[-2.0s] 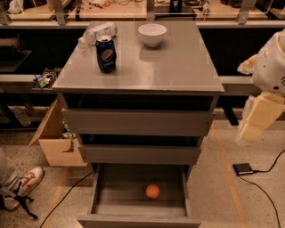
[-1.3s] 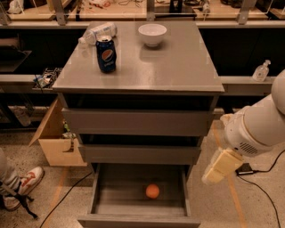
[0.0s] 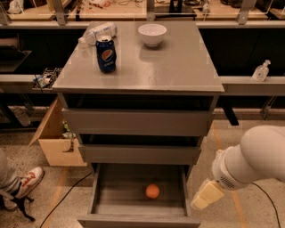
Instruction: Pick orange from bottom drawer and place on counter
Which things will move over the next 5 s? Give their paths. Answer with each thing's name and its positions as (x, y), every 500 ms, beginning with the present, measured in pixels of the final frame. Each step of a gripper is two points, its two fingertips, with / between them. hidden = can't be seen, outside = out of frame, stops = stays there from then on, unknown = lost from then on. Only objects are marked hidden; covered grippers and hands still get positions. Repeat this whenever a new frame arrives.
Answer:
robot gripper with cream fingers: (194, 207)/(217, 153) (187, 215)/(212, 167) (180, 223)/(207, 182) (175, 226)/(204, 191) (171, 226)/(201, 191) (165, 226)/(194, 190) (161, 218)/(190, 186) (158, 210)/(186, 183) (155, 209)/(185, 182) (151, 206)/(180, 182) (146, 204)/(175, 182)

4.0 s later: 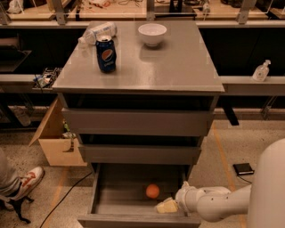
orange: (152, 191) (152, 191) (152, 191) (152, 191) (152, 191) (152, 191) (152, 191) (151, 192) (146, 193) (151, 192) (156, 191)
robot gripper with cream fingers: (155, 209)/(185, 182) (151, 206)/(180, 182) (146, 204)/(175, 182) (143, 203)/(172, 182) (141, 202)/(169, 182) (138, 201)/(166, 183) (137, 203)/(165, 185) (136, 201)/(161, 186) (138, 198)/(154, 189) (144, 197)/(158, 188) (150, 196)/(163, 187)

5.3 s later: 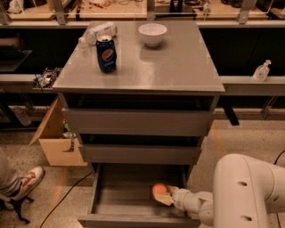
orange: (160, 191) (161, 192) (162, 188) (162, 184) (158, 179) (155, 175) (148, 168) (140, 161) (136, 156) (134, 145) (129, 128)
robot gripper with cream fingers: (154, 195)/(166, 186) (155, 197)/(167, 187) (156, 194)/(168, 183) (157, 191)/(168, 177) (153, 187)/(164, 172) (150, 183)/(161, 167) (144, 178)/(153, 159) (137, 171)/(145, 150) (133, 167)/(140, 145) (131, 157)/(137, 132) (127, 141)/(132, 116)

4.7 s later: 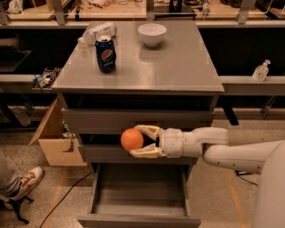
orange: (132, 140) (128, 123) (126, 117) (125, 102) (124, 89) (124, 78) (125, 71) (128, 65) (128, 62) stops
robot gripper with cream fingers: (130, 152)/(135, 127) (126, 136)/(131, 110) (124, 130)/(129, 104) (122, 116)/(129, 89) (121, 103)/(129, 76) (120, 91)/(129, 66) (121, 82)/(132, 61) (122, 75)/(134, 56) (122, 71)/(134, 53) stops

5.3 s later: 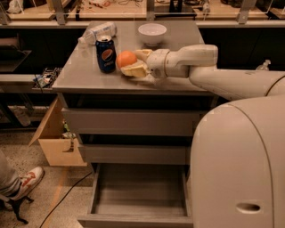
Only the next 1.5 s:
robot gripper with cream fingers: (121, 69)/(134, 52) (120, 72)/(135, 50) (119, 75)/(136, 48) (118, 77)/(137, 47)

